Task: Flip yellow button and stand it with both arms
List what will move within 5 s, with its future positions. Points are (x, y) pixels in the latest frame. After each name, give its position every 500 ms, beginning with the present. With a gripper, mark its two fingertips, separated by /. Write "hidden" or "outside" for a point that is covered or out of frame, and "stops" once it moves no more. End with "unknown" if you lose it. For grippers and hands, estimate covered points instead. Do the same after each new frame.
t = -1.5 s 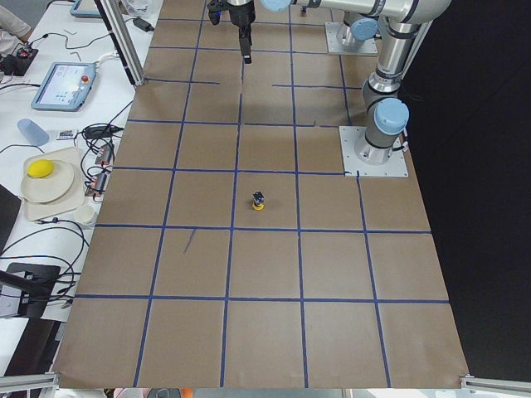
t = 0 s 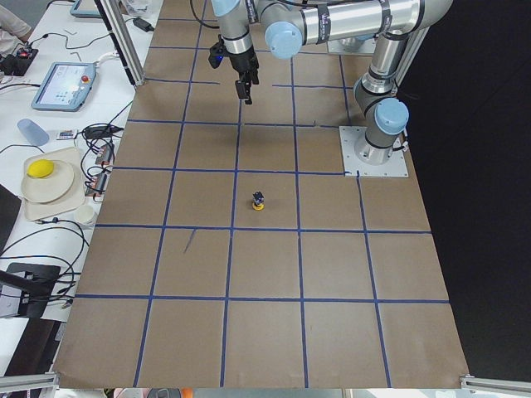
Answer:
yellow push button with black body: (258, 201) (258, 201) (258, 201) (258, 201) (258, 201) (258, 201) (255, 197) (254, 172) (255, 143) hidden hidden
robot's left gripper: (250, 110)/(257, 91) (251, 146)/(263, 127) (253, 177)/(268, 160) (249, 193)/(268, 180) (246, 202)/(267, 191) (246, 203)/(266, 194) (251, 200)/(260, 196) (252, 183)/(259, 178) (252, 134)/(257, 128) (257, 85)/(260, 77) (253, 41)/(255, 32)

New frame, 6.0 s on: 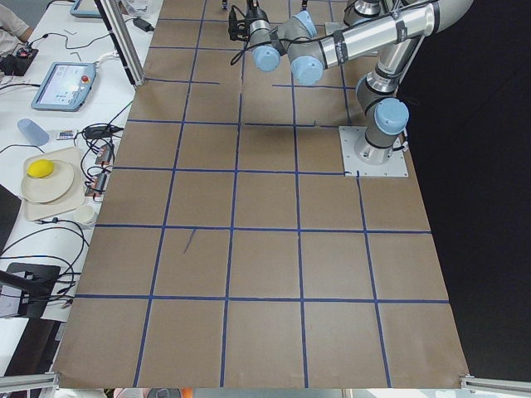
robot's left gripper: (250, 1)/outside outside outside outside outside outside outside outside (254, 7)/outside (259, 31)/(259, 6) (254, 69)/(255, 46)

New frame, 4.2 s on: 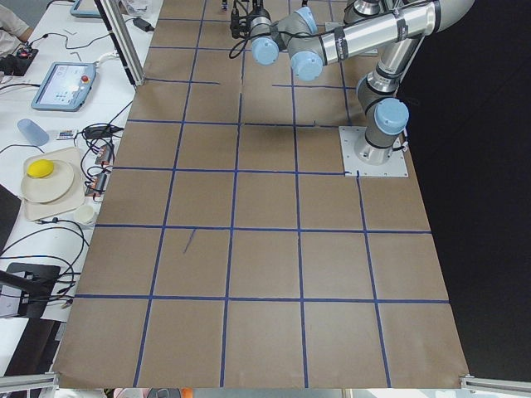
robot's left gripper: (256, 13)/outside (257, 42)/(258, 17) (253, 81)/(255, 58) (245, 88)/(249, 70) (242, 71)/(244, 54) stops

